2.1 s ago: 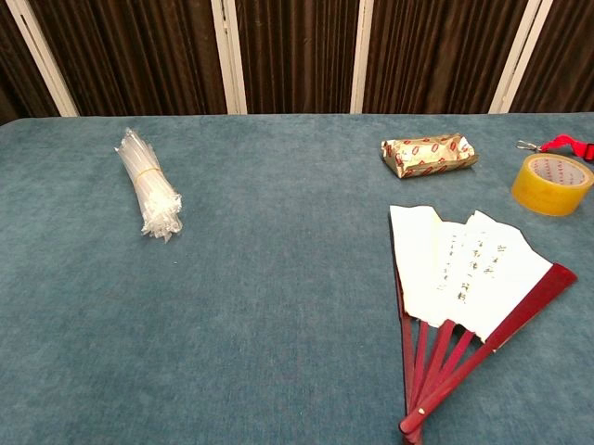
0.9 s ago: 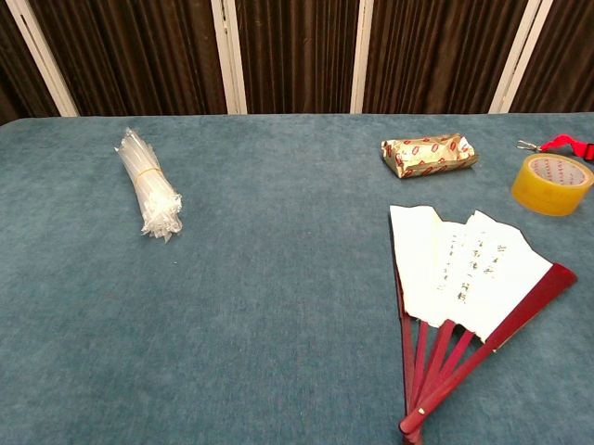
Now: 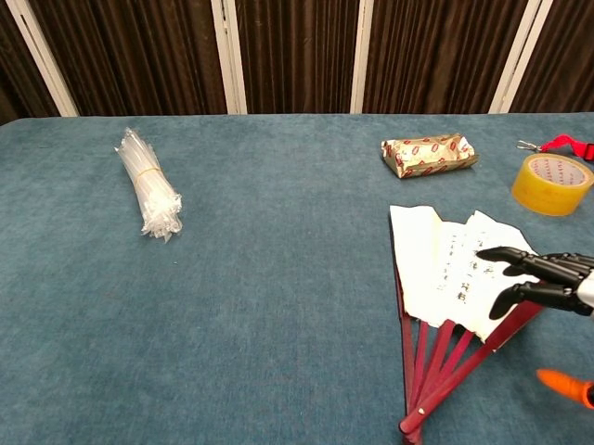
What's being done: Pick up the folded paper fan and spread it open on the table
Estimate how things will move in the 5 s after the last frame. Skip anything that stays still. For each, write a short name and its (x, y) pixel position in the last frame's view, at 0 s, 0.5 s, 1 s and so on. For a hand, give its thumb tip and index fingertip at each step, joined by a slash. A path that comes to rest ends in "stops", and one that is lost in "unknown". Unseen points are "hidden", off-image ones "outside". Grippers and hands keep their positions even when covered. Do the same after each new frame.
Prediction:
paper folding fan with red ribs: (463, 297) (463, 297) (464, 297) (466, 300) (471, 303) (469, 300) (464, 293) (452, 254) (452, 145) (452, 91) (383, 73)
right robot hand: (537, 374)/(492, 317) (514, 373)/(475, 322) (502, 372)/(466, 325) (492, 368)/(469, 334) (494, 356)/(486, 337) (484, 347)/(488, 331) (465, 332)/(486, 320) (445, 271)/(477, 255) (431, 103)/(475, 80) (432, 21)/(469, 0) (393, 0)/(432, 0)

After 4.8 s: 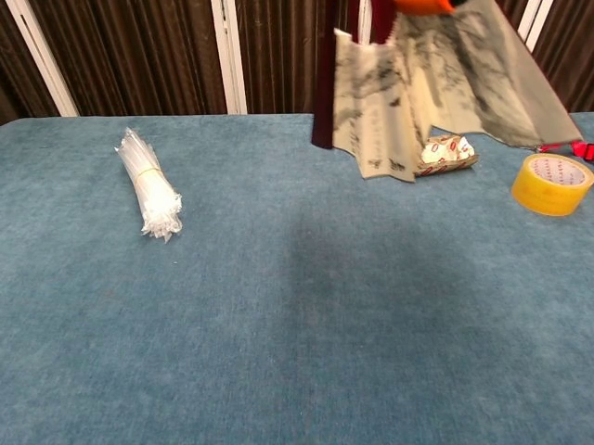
paper folding fan with red ribs: (426, 73) (297, 74) (188, 79) (150, 89) (152, 89) (157, 92) (163, 91) (188, 75) (245, 44) (283, 40) (306, 76)
left robot hand: outside outside outside (2, 137)/(42, 65) (26, 143)/(47, 77) (50, 133)/(47, 93) (56, 128)/(41, 103) (29, 103)/(16, 80) (18, 66)/(5, 37) (69, 67)/(50, 40) (122, 97)/(109, 73)
right robot hand: (393, 0)/(432, 0) outside outside (43, 0)/(95, 0) outside outside outside (225, 0)/(265, 0) (333, 9)/(375, 0) (417, 13)/(451, 0) (444, 54)/(483, 32)

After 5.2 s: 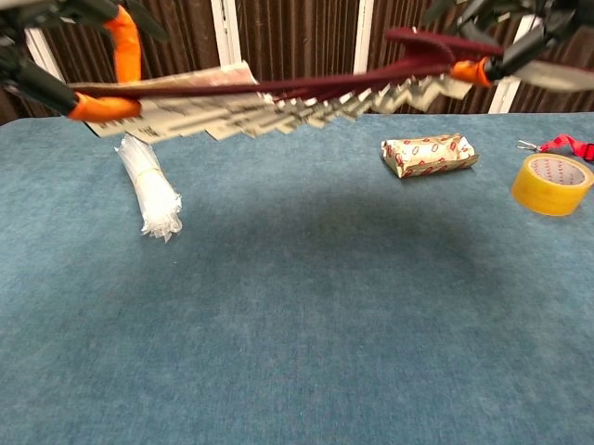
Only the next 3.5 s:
paper folding fan with red ribs: (313, 90) (343, 137) (434, 202) (499, 263) (506, 255) (501, 262) stops
left robot hand: (139, 108)/(129, 84) (165, 126)/(160, 108) (145, 143)/(170, 87) (87, 146)/(137, 43) (10, 116)/(28, 7) outside outside outside
right robot hand: (451, 70)/(492, 44) (462, 144)/(502, 126) (517, 204)/(529, 189) (589, 267)/(590, 246) (592, 251)/(592, 231) (592, 269)/(592, 231) outside outside

